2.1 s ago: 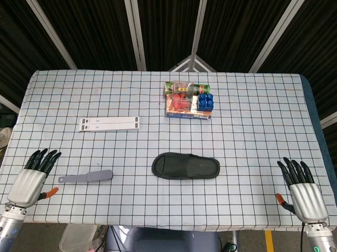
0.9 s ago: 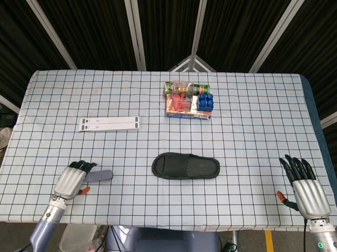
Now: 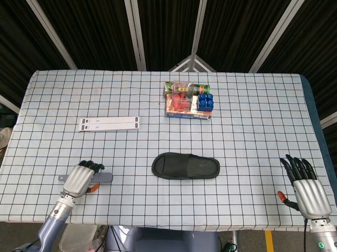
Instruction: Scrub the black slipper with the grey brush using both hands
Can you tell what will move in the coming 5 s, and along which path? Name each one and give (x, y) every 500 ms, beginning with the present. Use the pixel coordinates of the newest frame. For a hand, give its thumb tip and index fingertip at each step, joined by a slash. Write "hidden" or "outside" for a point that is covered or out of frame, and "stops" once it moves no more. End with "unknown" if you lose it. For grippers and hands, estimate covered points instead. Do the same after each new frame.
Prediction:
grey brush: (86, 178) (87, 177) (87, 180) (87, 174) (98, 160) (126, 152) (143, 151) (149, 150) (150, 150) (150, 150) (155, 152)
left hand: (98, 185)/(104, 169) (100, 185)/(104, 171) (101, 185)/(103, 174) (101, 178)/(103, 166) (112, 163)/(114, 152) (139, 156)/(142, 146) (156, 156)/(159, 145) (161, 155)/(164, 145) (163, 156)/(166, 145) (163, 156)/(166, 146) (168, 159)/(172, 149)
right hand: (279, 191)/(281, 159) (279, 191)/(281, 159) (278, 191)/(280, 159) (278, 191)/(279, 159) (266, 192)/(265, 161) (241, 196)/(233, 170) (216, 197)/(203, 177) (194, 195)/(178, 178) (188, 197)/(171, 180) stops

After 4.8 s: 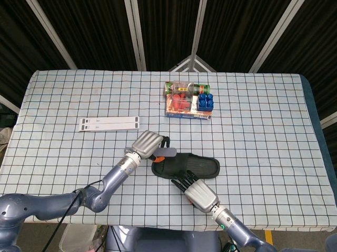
grey brush: (151, 151) (161, 154) (165, 156) (162, 158) (155, 158) (163, 156) (164, 158) (155, 158) (138, 158) (112, 164) (94, 170)
left hand: (164, 157)/(168, 148) (174, 161)/(178, 151) (178, 163)/(182, 153) (175, 165)/(178, 155) (166, 167)/(170, 156) (175, 165)/(179, 154) (177, 166)/(181, 155) (168, 166)/(172, 155) (151, 167)/(156, 156) (125, 172)/(130, 162) (107, 177)/(112, 167)
right hand: (188, 198)/(171, 180) (188, 199)/(172, 182) (189, 199)/(172, 182) (189, 200)/(172, 183) (189, 201)/(172, 184) (190, 201)/(173, 184) (190, 201)/(173, 184) (192, 201)/(176, 182) (207, 195)/(191, 174) (234, 187)/(223, 164) (244, 188)/(235, 166)

